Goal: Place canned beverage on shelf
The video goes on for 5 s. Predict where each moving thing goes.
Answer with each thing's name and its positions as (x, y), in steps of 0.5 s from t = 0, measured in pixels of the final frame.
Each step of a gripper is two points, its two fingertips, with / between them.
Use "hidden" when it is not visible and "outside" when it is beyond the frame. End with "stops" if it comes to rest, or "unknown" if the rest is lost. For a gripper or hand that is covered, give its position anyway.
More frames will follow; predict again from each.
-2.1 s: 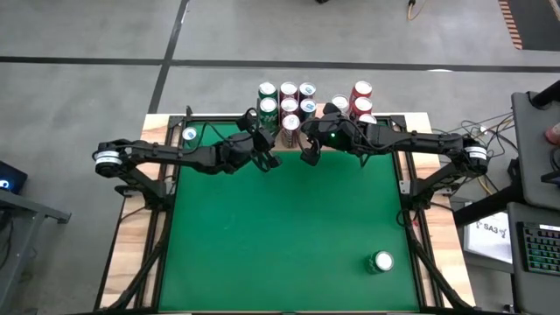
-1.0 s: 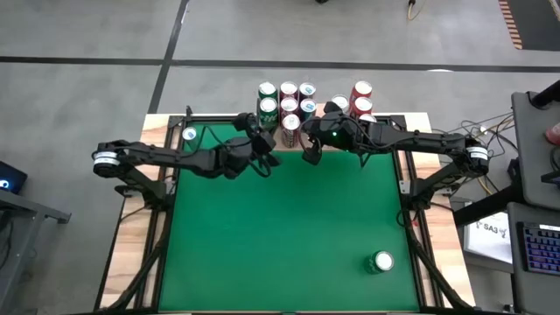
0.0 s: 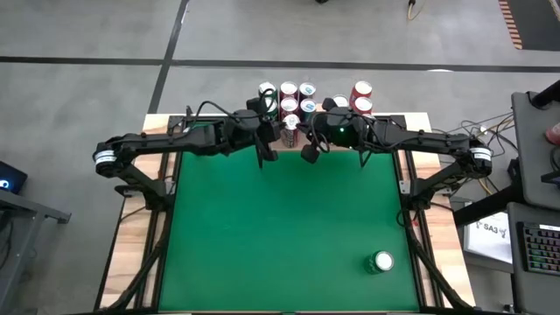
robot's left gripper: (285, 123)/(285, 123) (287, 128)/(287, 128) (285, 126)/(285, 126) (279, 136)/(279, 136) (278, 132)/(278, 132) (279, 130)/(279, 130) (276, 125)/(276, 125) (270, 141)/(270, 141) (253, 163)/(253, 163) (242, 154)/(242, 154) (207, 126)/(207, 126)
robot's right gripper: (296, 125)/(296, 125) (297, 128)/(297, 128) (298, 124)/(298, 124) (296, 120)/(296, 120) (296, 122)/(296, 122) (296, 124)/(296, 124) (297, 123)/(297, 123) (298, 131)/(298, 131) (303, 171)/(303, 171) (310, 194)/(310, 194) (310, 191)/(310, 191)

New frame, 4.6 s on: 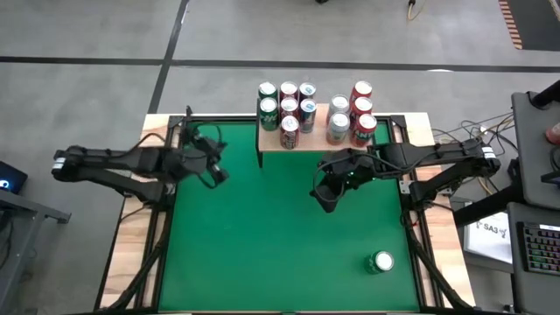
slim teal can: (193, 142) (193, 142) (193, 142) (193, 142) (193, 142) (193, 142) (193, 142) (200, 147) (222, 168) (247, 194) (259, 196)
robot's left gripper: (229, 144)/(229, 144) (200, 123)/(200, 123) (195, 128)/(195, 128) (184, 125)/(195, 134) (184, 126)/(199, 137) (183, 131)/(197, 141) (187, 135)/(198, 142) (190, 138)/(201, 145) (222, 169)/(230, 176) (234, 190)/(242, 197) (247, 187)/(255, 197)
robot's right gripper: (310, 194)/(310, 194) (310, 191)/(310, 191) (310, 191)/(310, 191) (312, 191)/(312, 191) (313, 192)/(313, 192) (313, 192)/(313, 192) (313, 191)/(313, 191) (311, 184)/(311, 184) (289, 179)/(289, 179) (272, 193)/(273, 190) (264, 207)/(266, 189)

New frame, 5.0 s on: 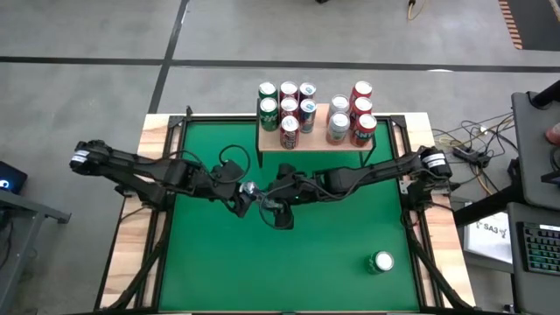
slim teal can: (259, 196) (261, 191) (274, 188) (294, 183) (296, 188) (296, 188) (296, 188) (290, 185) (286, 185) (286, 186) (292, 181)
robot's left gripper: (246, 188)/(254, 197) (255, 182)/(263, 194) (260, 172)/(265, 192) (277, 179)/(277, 200) (286, 176)/(287, 198) (296, 180)/(298, 201) (297, 182)/(299, 196) (289, 178)/(292, 191) stops
robot's right gripper: (264, 207)/(266, 190) (263, 203)/(266, 188) (277, 199)/(279, 187) (290, 196)/(291, 183) (286, 199)/(287, 185) (286, 199)/(287, 185) (286, 199)/(287, 185) (295, 199)/(297, 178) (295, 194)/(297, 172) (280, 193)/(284, 171) (282, 188)/(284, 173)

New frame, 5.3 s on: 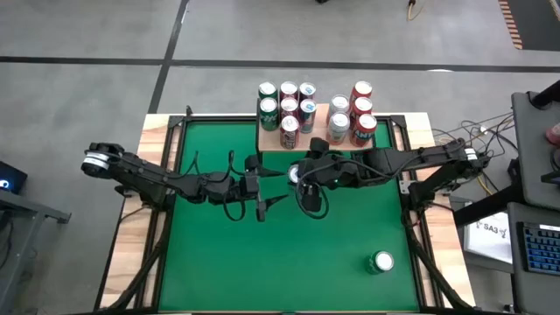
slim teal can: (297, 179) (303, 164) (309, 150) (314, 138) (312, 136) stops
robot's left gripper: (285, 175)/(288, 194) (271, 163)/(275, 183) (256, 146)/(260, 166) (250, 137)/(255, 157) (248, 128)/(254, 146) stops
robot's right gripper: (288, 181)/(291, 166) (300, 163)/(301, 148) (301, 153)/(301, 138) (308, 140)/(309, 126) (305, 139)/(306, 125) (304, 135)/(306, 122) (302, 135)/(304, 121) (303, 135)/(305, 118) (302, 131)/(305, 113) (302, 130)/(306, 113) (311, 144)/(312, 141)

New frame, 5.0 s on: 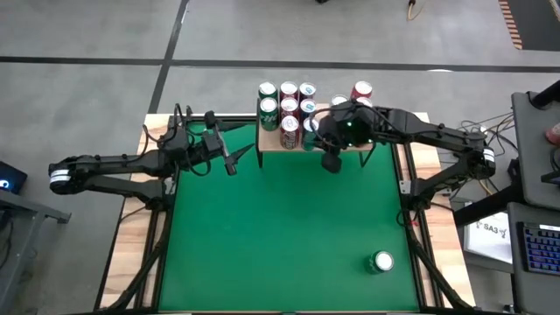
robot's right gripper: (311, 144)/(312, 141) (318, 136)/(318, 136) (316, 135)/(316, 134) (315, 132)/(315, 132) (317, 128)/(317, 127) (305, 119)/(305, 119) (303, 120)/(303, 120) (303, 121)/(303, 121) (306, 123)/(306, 123) stops

